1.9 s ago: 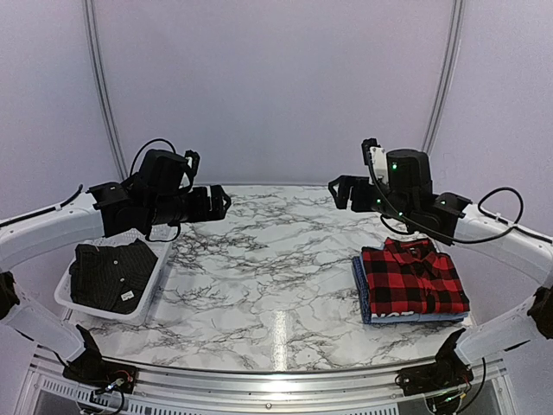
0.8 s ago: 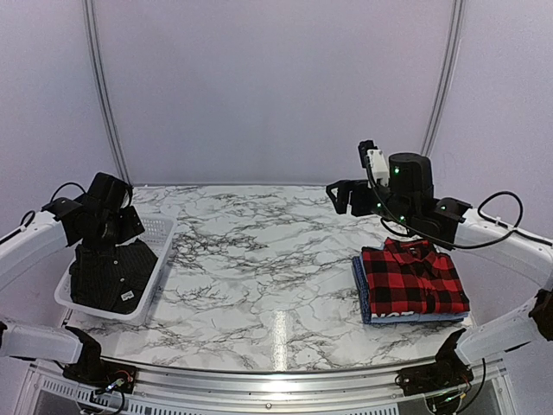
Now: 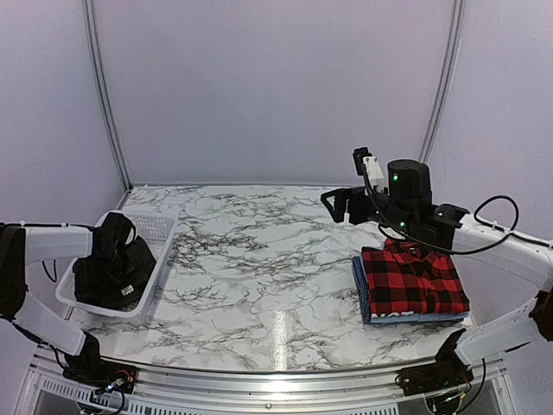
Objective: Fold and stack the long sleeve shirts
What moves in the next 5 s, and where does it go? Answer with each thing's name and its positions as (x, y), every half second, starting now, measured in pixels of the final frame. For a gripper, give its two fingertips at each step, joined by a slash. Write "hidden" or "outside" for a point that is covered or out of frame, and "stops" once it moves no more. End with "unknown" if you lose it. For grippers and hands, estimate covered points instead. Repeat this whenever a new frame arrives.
black pinstriped shirt: (111, 275) (143, 220) (175, 164) (221, 227) (260, 280) (260, 280) (260, 279) (262, 273) (263, 266) (264, 261) (265, 260)
robot's left gripper: (116, 282)/(123, 278) (108, 221)/(109, 220) (155, 149)/(156, 149) (241, 219)/(245, 218) (232, 237)/(249, 233) (218, 288)/(238, 288) (234, 296)/(241, 296) (244, 285)/(244, 285) (258, 205)/(258, 205) (250, 189)/(270, 181) (219, 212)/(243, 204)
robot's right gripper: (323, 197)/(354, 192) (324, 195)/(354, 190) (322, 184)/(353, 180) (300, 215)/(327, 197) (284, 285)/(301, 258) (276, 324)/(287, 301) (280, 313)/(286, 303) (278, 283)/(278, 283) (283, 218)/(291, 214) (281, 242)/(304, 231) (282, 261)/(303, 254)

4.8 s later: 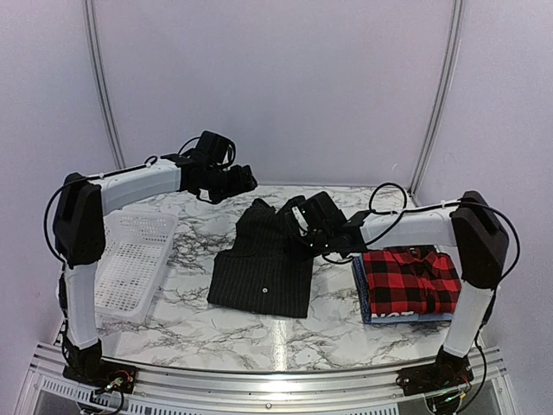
black pinstriped shirt: (265, 260) (265, 260) (265, 260) (265, 261) (262, 282) (258, 303) (258, 303) (258, 303) (258, 304) (263, 289) (271, 274)
white plastic basket: (119, 265) (115, 266) (103, 267) (100, 270) stops
robot's left gripper: (231, 194)/(255, 185) (188, 243)/(212, 234) (168, 249)/(192, 239) (179, 246)/(204, 238) (217, 253)/(233, 251) (225, 286)/(237, 285) (231, 230)/(249, 226) (239, 201)/(260, 197) (252, 212)/(262, 210) (257, 197)/(257, 197) (243, 167)/(267, 160)
robot's right gripper: (284, 251)/(305, 244) (281, 265)/(300, 258) (291, 266)/(294, 266) (269, 272)/(269, 272) (272, 347)/(278, 337) (292, 261)/(308, 257) (305, 203)/(327, 204) (296, 192)/(315, 194) (290, 224)/(300, 224) (304, 207)/(304, 207) (308, 171)/(323, 170)

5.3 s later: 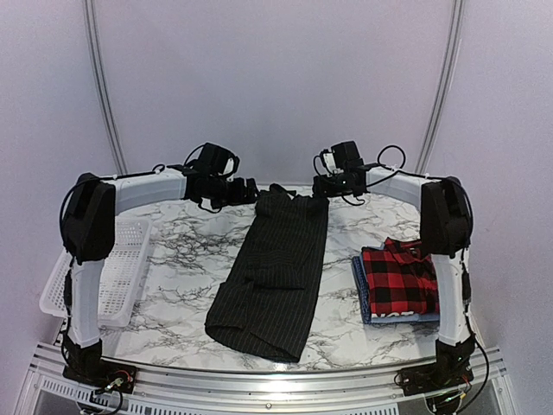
black pinstriped shirt: (275, 277) (275, 277) (275, 277) (275, 277) (275, 277) (275, 277) (275, 277) (275, 277) (273, 275) (270, 268) (273, 259)
robot's left gripper: (234, 201)/(260, 197) (242, 254)/(265, 256) (262, 265)/(275, 266) (276, 273)/(276, 273) (254, 268)/(254, 268) (243, 256)/(251, 256) (244, 259)/(260, 259) (251, 258)/(256, 258) (249, 230)/(251, 230) (179, 177)/(179, 177) (141, 156)/(141, 156)
robot's right gripper: (313, 191)/(330, 188) (305, 221)/(322, 217) (304, 236)/(320, 232) (303, 236)/(320, 232) (276, 259)/(297, 252) (286, 262)/(287, 261) (289, 270)/(289, 270) (290, 273)/(290, 273) (294, 274)/(294, 273) (314, 257)/(314, 257) (376, 170)/(377, 170)

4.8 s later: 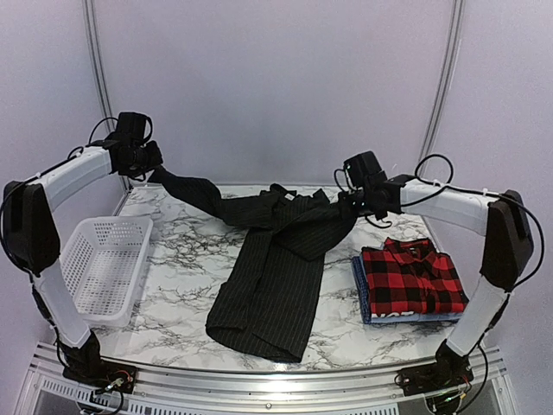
robot's left gripper: (152, 162)/(152, 162) (124, 144)/(124, 144) (111, 134)/(111, 134) (100, 130)/(101, 130) (130, 132)/(131, 131) (173, 185)/(190, 181) (221, 227)/(239, 225) (223, 274)/(240, 276) (240, 322)/(254, 328) (236, 322)/(237, 322) (218, 311)/(218, 311)
robot's right gripper: (350, 206)/(350, 206) (402, 148)/(402, 148) (430, 136)/(430, 136) (436, 127)/(436, 127) (409, 150)/(413, 150) (350, 178)/(368, 174) (293, 230)/(307, 223) (289, 279)/(303, 272) (289, 302)/(303, 295) (275, 322)/(289, 314) (249, 333)/(265, 325)

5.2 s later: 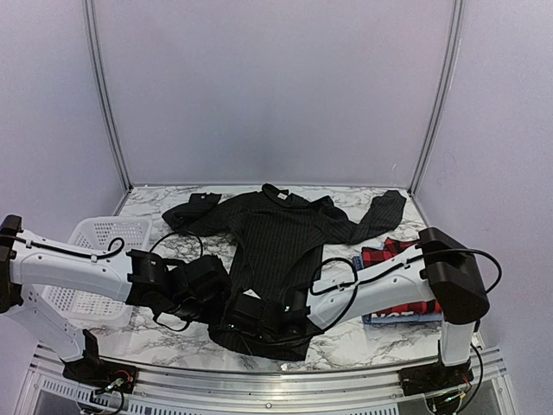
robot's left gripper: (217, 310)/(217, 310) (215, 311)/(217, 311) (217, 314)/(223, 315) (241, 324)/(251, 327) (245, 326)/(253, 329) (233, 309)/(233, 309) (226, 308)/(234, 311) (238, 319)/(254, 325) (243, 323)/(251, 325) (233, 313)/(237, 315) (178, 307)/(178, 307)
robot's right gripper: (249, 337)/(263, 329) (258, 329)/(268, 324) (276, 322)/(277, 321) (300, 323)/(300, 323) (310, 326)/(310, 326) (324, 328)/(325, 328) (336, 330)/(336, 330) (335, 330)/(336, 330) (340, 331)/(340, 331) (345, 332)/(345, 332) (356, 337)/(356, 337)

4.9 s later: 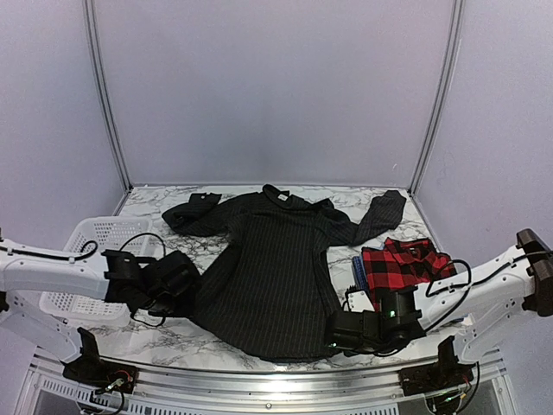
black pinstriped shirt: (276, 267) (268, 276) (268, 277) (268, 277) (266, 278) (262, 280) (263, 278) (263, 276) (263, 275) (262, 273) (261, 263)
robot's left gripper: (188, 306)/(188, 306) (164, 323)/(171, 322) (166, 284)/(186, 281) (225, 257)/(238, 256) (225, 267)/(235, 267) (213, 279)/(223, 278) (218, 277)/(228, 275) (216, 224)/(226, 220) (204, 218)/(212, 215) (188, 214)/(195, 210) (184, 212)/(192, 207)
robot's right gripper: (354, 335)/(354, 335) (353, 351)/(356, 350) (330, 318)/(349, 314) (320, 223)/(332, 224) (303, 211)/(311, 211) (301, 221)/(308, 220) (314, 205)/(322, 206) (305, 194)/(318, 195) (290, 218)/(301, 218) (299, 219)/(309, 220) (290, 207)/(304, 208)

